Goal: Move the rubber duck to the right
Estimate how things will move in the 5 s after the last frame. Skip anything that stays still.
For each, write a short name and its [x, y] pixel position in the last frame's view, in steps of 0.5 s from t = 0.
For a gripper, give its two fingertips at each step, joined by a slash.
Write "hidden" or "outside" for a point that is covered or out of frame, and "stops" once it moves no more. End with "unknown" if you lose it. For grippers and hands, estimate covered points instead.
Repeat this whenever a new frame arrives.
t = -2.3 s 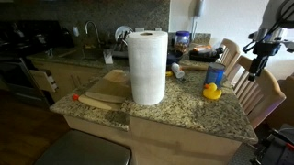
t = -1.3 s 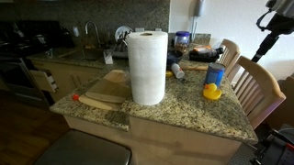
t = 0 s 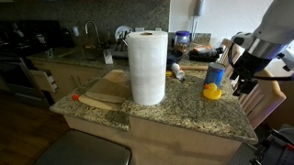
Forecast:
gripper: [232, 79]/[236, 95] [221, 83]/[225, 99] [219, 79]/[220, 94] [220, 78]/[220, 93] [218, 78]/[218, 92] [215, 91]/[217, 104] [213, 89]/[214, 102] [212, 88]/[212, 101] [212, 88]/[212, 101] [210, 91]/[210, 97] [208, 87]/[208, 91]

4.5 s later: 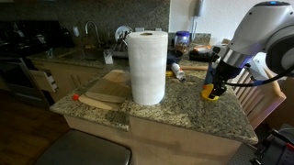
yellow rubber duck: [210, 93] [209, 89] [212, 69] [220, 46] [236, 10] [228, 19] [229, 28] [222, 35] [220, 48] [214, 51] [220, 55]
gripper: [210, 91]/[210, 98] [209, 88]/[209, 92] [206, 67]/[205, 71] [218, 46]/[218, 50] [236, 8]/[234, 10] [229, 17]/[225, 19] [232, 25]/[229, 27] [223, 32]/[222, 33] [220, 48]/[220, 49] [214, 50]/[214, 52] [218, 52]/[218, 55]

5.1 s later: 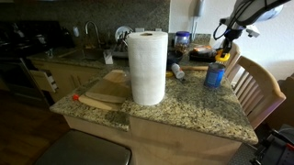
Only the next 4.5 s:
yellow rubber duck: [222, 56] [221, 55] [219, 53] [211, 46] [213, 50] [213, 55] [214, 55] [214, 55] [212, 59] [211, 62]
gripper: [222, 55]/[222, 57] [224, 57]/[224, 59] [219, 52]/[219, 55] [210, 42]/[210, 44] [213, 49]/[213, 51] [212, 54]/[212, 56] [214, 54]/[214, 56] [214, 54]/[214, 55] [214, 50]/[215, 55] [213, 47]/[213, 53]

